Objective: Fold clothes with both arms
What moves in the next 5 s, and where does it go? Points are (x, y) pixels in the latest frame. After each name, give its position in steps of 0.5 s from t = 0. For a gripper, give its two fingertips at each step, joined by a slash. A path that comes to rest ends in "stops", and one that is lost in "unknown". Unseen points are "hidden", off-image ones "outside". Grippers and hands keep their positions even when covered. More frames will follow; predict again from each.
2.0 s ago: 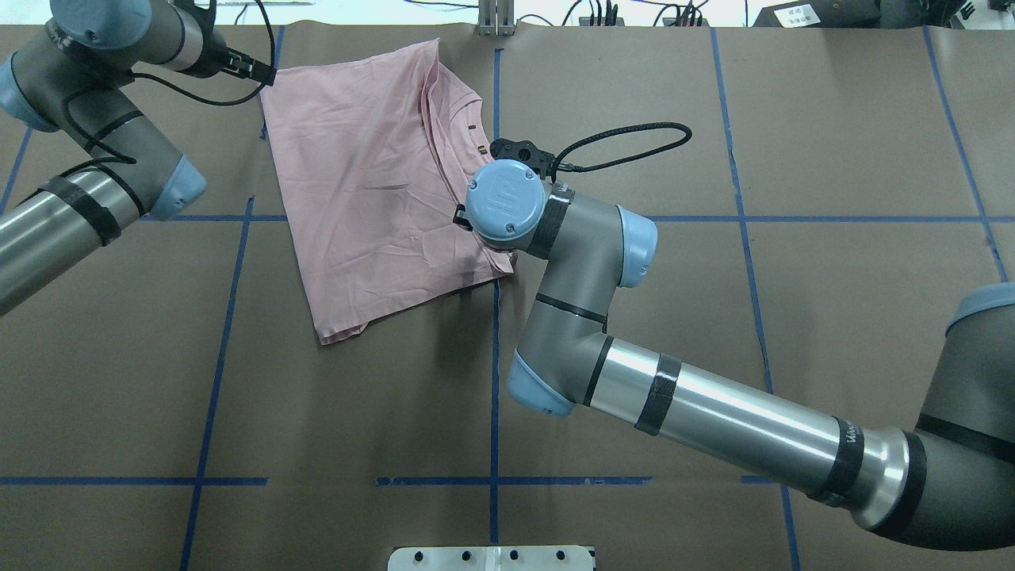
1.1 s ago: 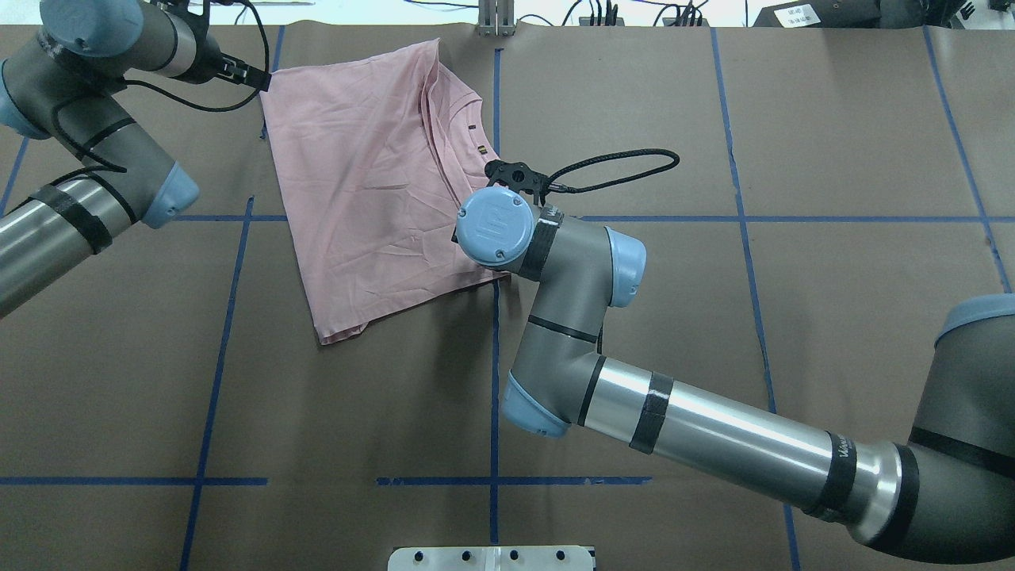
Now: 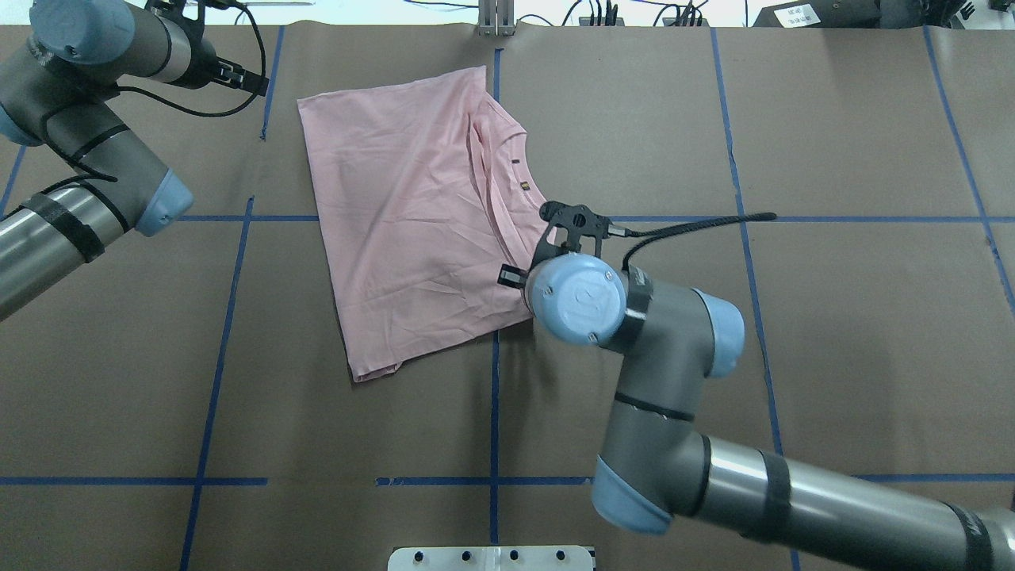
pink shirt: (420, 220) (438, 248) (456, 276) (469, 297) (469, 297) (469, 297) (469, 297) (469, 297) (469, 297) (472, 298) (478, 327)
robot's left gripper: (212, 67)/(264, 87) (224, 67)/(276, 88) (259, 122)/(312, 134) (289, 278)/(344, 281) (338, 389)/(368, 384) (342, 421)/(372, 417) (340, 438)/(370, 435) (342, 444)/(369, 441) (351, 447)/(364, 446) (361, 447)/(361, 447) (359, 466)/(360, 466)
robot's right gripper: (536, 286)/(538, 286) (548, 384)/(550, 385) (547, 406)/(549, 407) (548, 406)/(550, 407) (548, 404)/(551, 404) (549, 403)/(551, 404) (551, 403)/(553, 404) (553, 403)/(555, 404) (553, 404)/(556, 404) (558, 404)/(561, 405) (575, 405)/(577, 406)

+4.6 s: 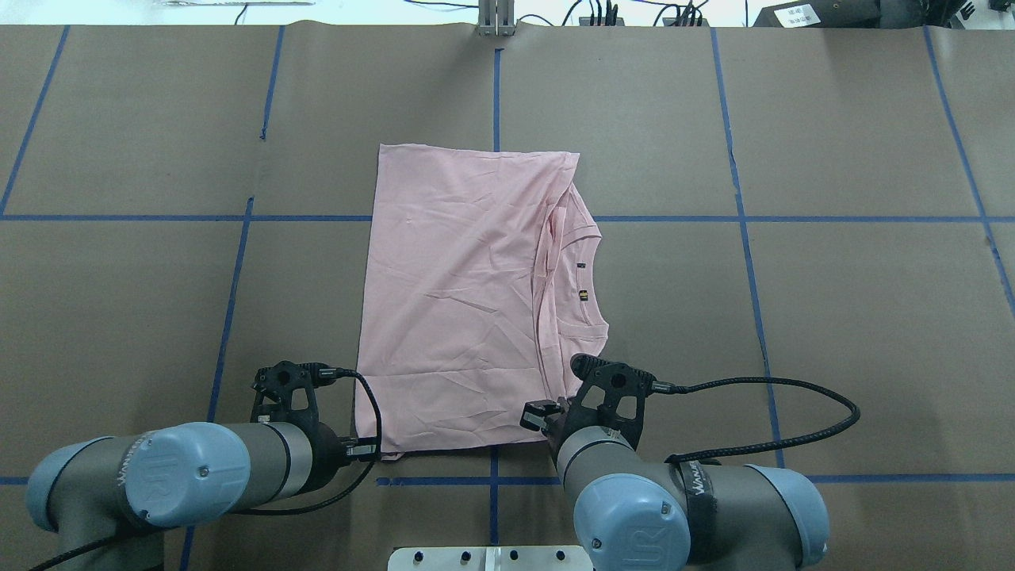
pink shirt: (473, 298) (480, 339) (487, 374) (484, 349) (482, 332) (478, 318) (474, 309) stops
robot's left gripper: (364, 448)/(364, 448) (359, 477)/(360, 477) (360, 457)/(360, 457) (360, 379)/(361, 379) (364, 325)/(365, 325) (354, 224)/(356, 224) (292, 135)/(325, 143) (254, 118)/(312, 137) (114, 72)/(169, 108) outside outside
robot's right gripper: (560, 404)/(563, 405) (589, 414)/(591, 414) (605, 427)/(607, 428) (587, 348)/(590, 349) (574, 283)/(577, 284) (545, 214)/(558, 217) (542, 138)/(594, 146) (580, 126)/(638, 131) (758, 108)/(820, 96) (980, 112)/outside outside

